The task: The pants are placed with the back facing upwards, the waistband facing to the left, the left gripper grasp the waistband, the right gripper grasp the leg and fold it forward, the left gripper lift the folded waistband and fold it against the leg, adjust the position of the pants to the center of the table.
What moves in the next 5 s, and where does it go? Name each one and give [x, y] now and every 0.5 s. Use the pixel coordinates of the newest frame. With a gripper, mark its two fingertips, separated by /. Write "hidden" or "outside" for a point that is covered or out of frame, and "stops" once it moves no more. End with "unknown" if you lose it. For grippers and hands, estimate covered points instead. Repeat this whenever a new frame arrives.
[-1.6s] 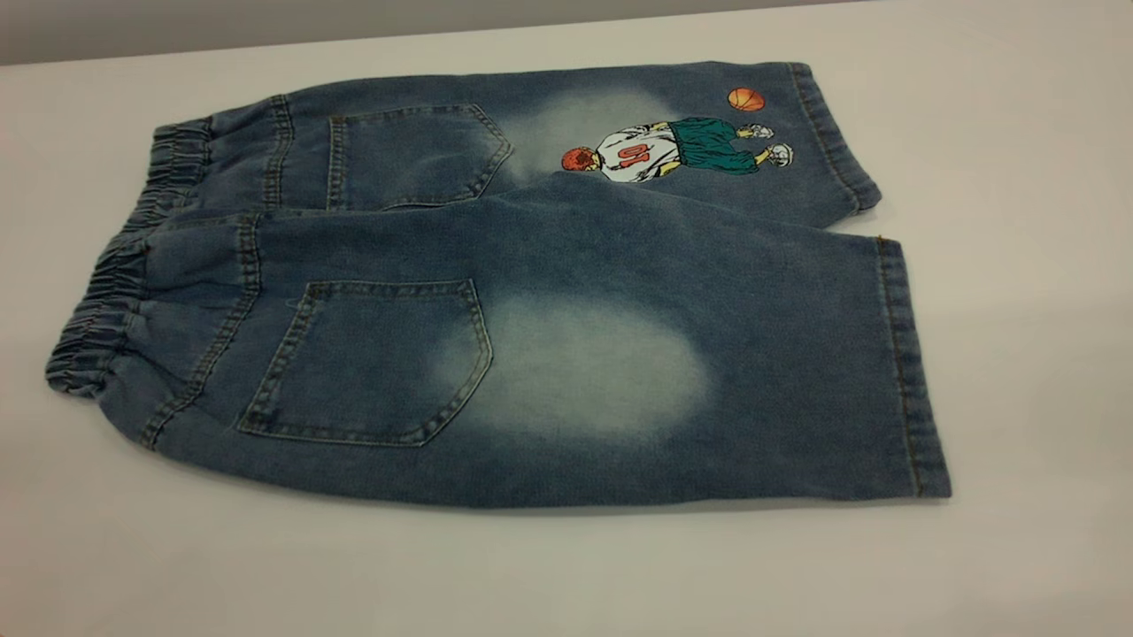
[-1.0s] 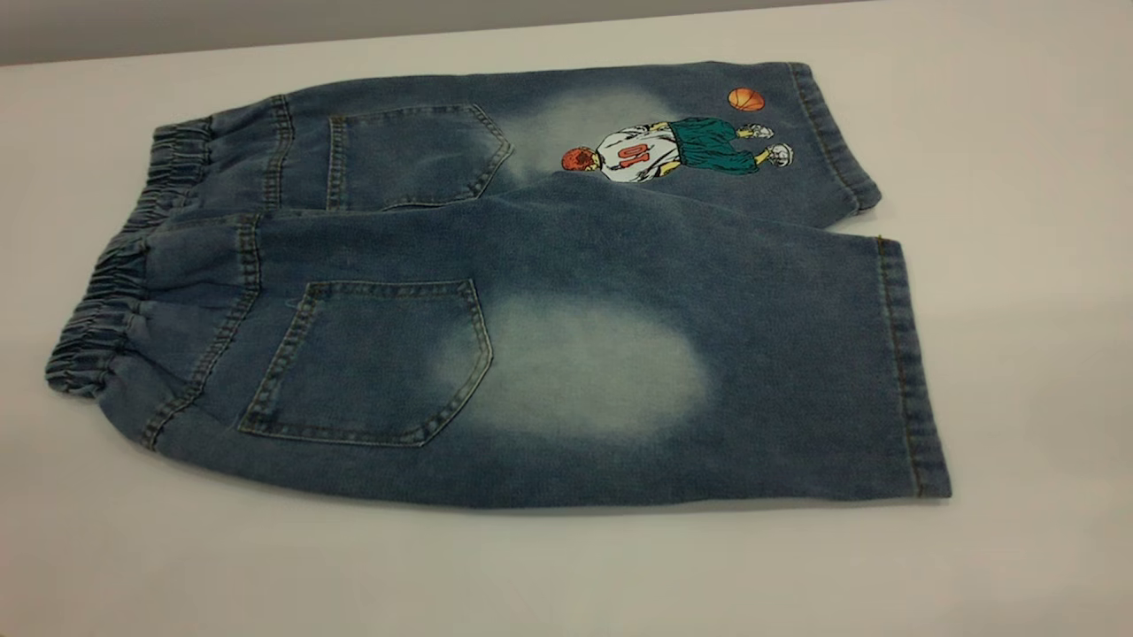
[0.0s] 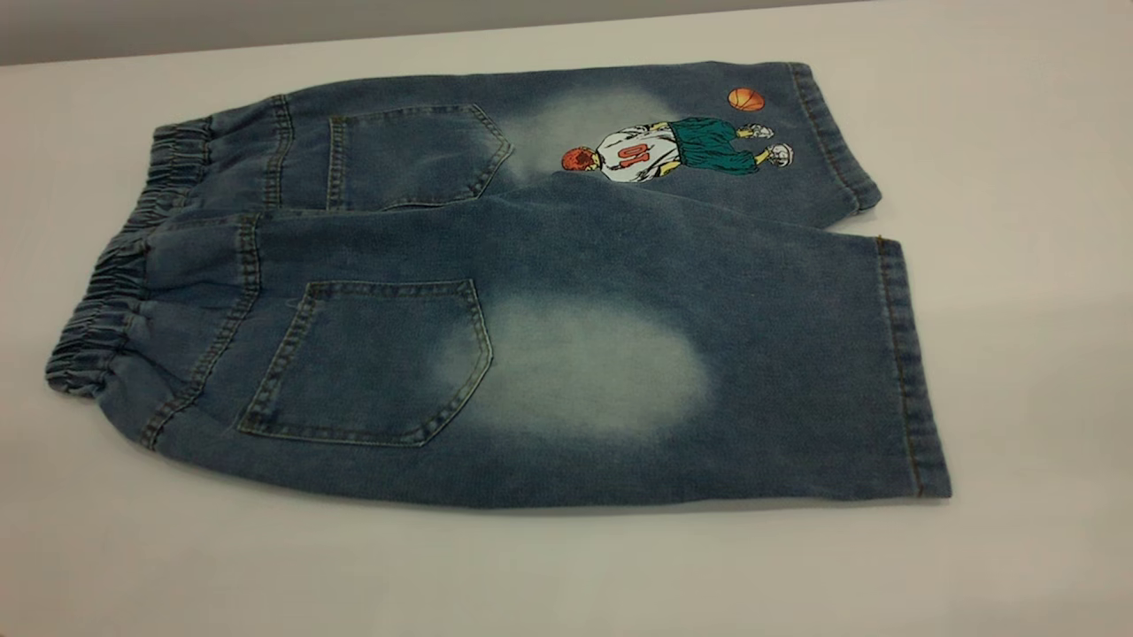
robot's left gripper: outside outside outside outside [17, 306]/[102, 283] [63, 392]/[139, 373] [84, 428]/[149, 411] [110, 380]/[130, 375] [97, 319]/[118, 315] [97, 319]/[118, 314] [92, 332]/[114, 328]
robot's right gripper: outside outside outside outside [1041, 180]/[1096, 196] [1027, 211]/[1083, 225] [1023, 222]/[1078, 235] [959, 345]/[1011, 363] [892, 460]/[938, 480] [836, 503]/[874, 527] [821, 463]/[830, 470]

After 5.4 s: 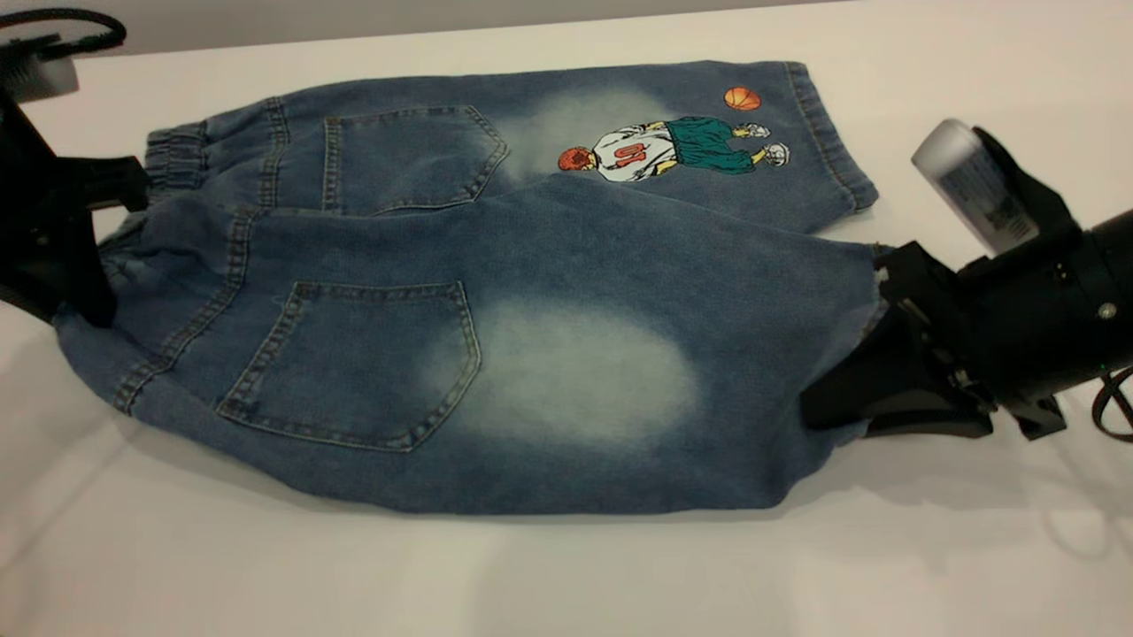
blue denim pants: [490, 288] [467, 343] [447, 360] [453, 290] [454, 226] [416, 199] [387, 210] [375, 234] stops
robot's left gripper: [88, 354]/[109, 350] outside/[20, 400] outside outside/[11, 264] [76, 179]/[93, 159] [48, 180]/[58, 159] [16, 165]/[27, 144] outside/[25, 113] outside outside outside
robot's right gripper: [816, 434]/[819, 436] [943, 494]/[947, 495] [1047, 476]/[1050, 478] [1010, 188]/[1013, 190] [866, 66]/[869, 68] [738, 77]/[741, 79] [665, 126]/[668, 128] [642, 113]/[689, 139] [610, 125]/[661, 160] [464, 126]/[526, 143] [291, 208]/[360, 214]

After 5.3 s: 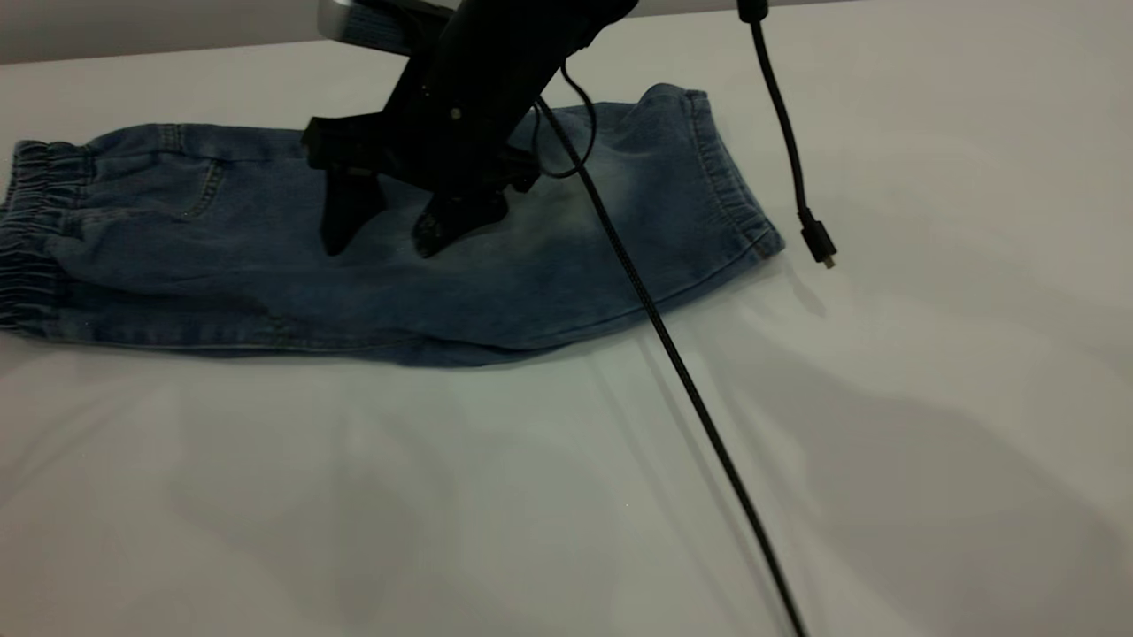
blue denim pants: [381, 235] [483, 211] [528, 200] [529, 200] [529, 200] [529, 200] [550, 196] [562, 189] [550, 177] [491, 190] [482, 194]
robot's left gripper: outside outside [49, 243]/[101, 194] [183, 265]/[230, 220] [143, 321]/[199, 278] [145, 329]/[201, 282] [196, 345]/[250, 302] [241, 310]/[256, 299] [201, 167]/[217, 155] [124, 33]/[142, 19] [105, 34]/[124, 21]
robot's right gripper: [350, 252]/[414, 252] [522, 233]/[579, 232] [472, 1]/outside outside outside outside outside outside [438, 105]/[495, 106] [355, 206]/[414, 202] [467, 125]/[521, 115]

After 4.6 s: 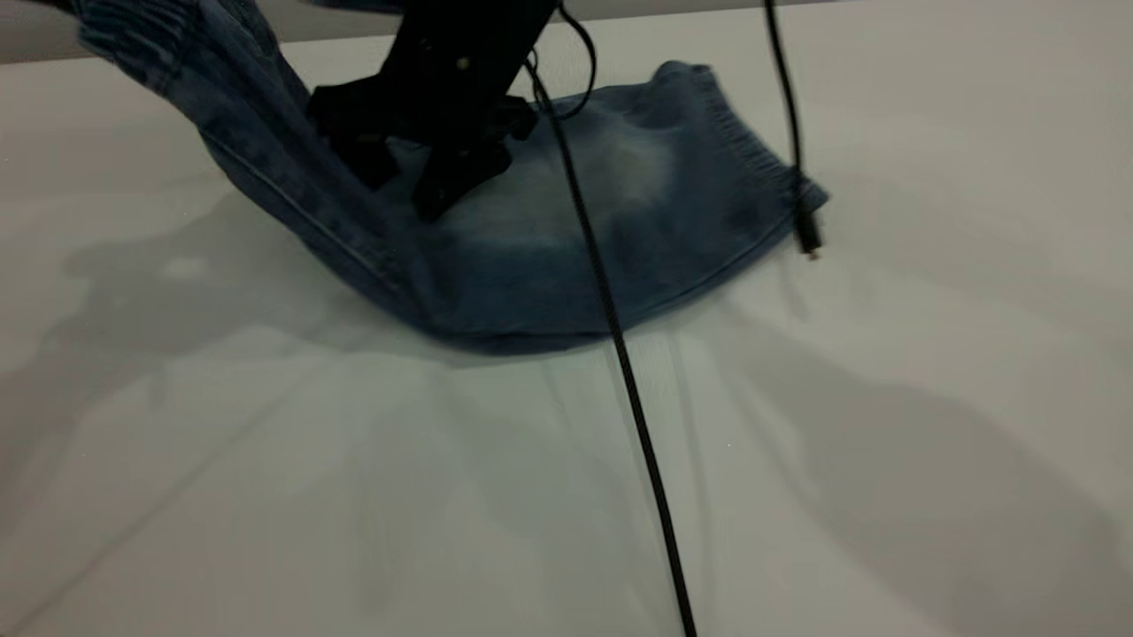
blue denim pants: [476, 195] [483, 194] [490, 193] [510, 190] [534, 187] [555, 186] [569, 196] [577, 202] [577, 202] [577, 204] [570, 226]
robot's left gripper: [114, 14]/outside [114, 34]/[133, 21] outside outside outside [573, 36]/[592, 29] [613, 109]/[650, 105] outside outside outside outside
robot's right gripper: [345, 210]/[405, 205] [501, 153]/[554, 139] [471, 197]/[525, 187] [491, 152]/[542, 143] outside outside outside outside outside [567, 173]/[616, 140] [559, 256]/[612, 229]

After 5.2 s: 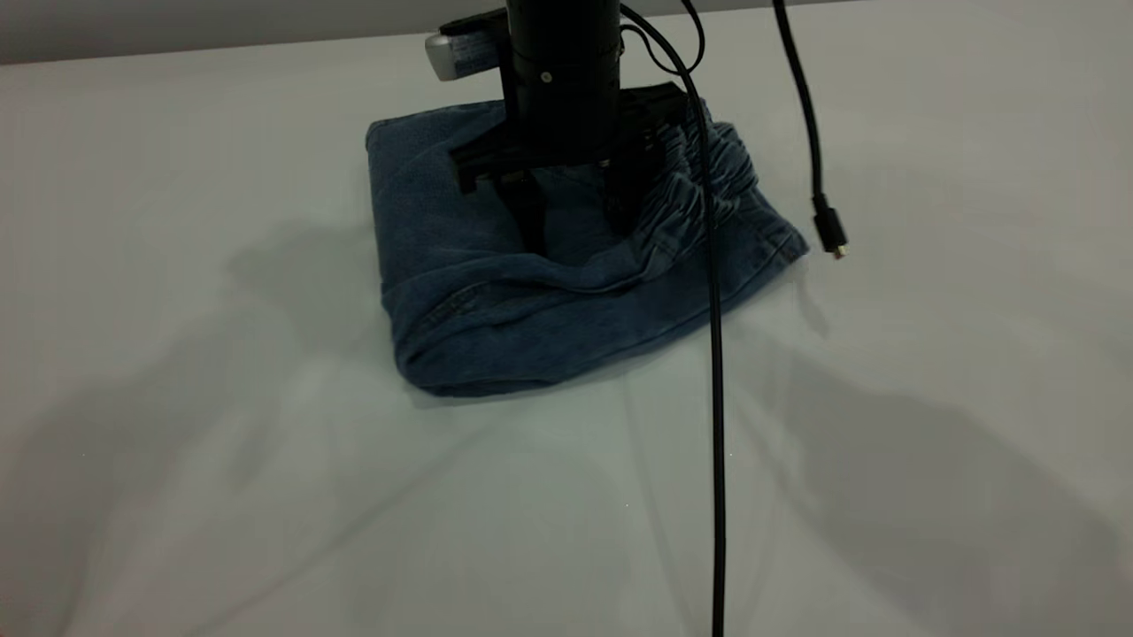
blue denim pants: [565, 241] [530, 235] [533, 230] [545, 228] stops
robot's right gripper: [540, 267]/[598, 247] [488, 231]/[549, 240] [528, 210]/[591, 212] outside outside outside stops

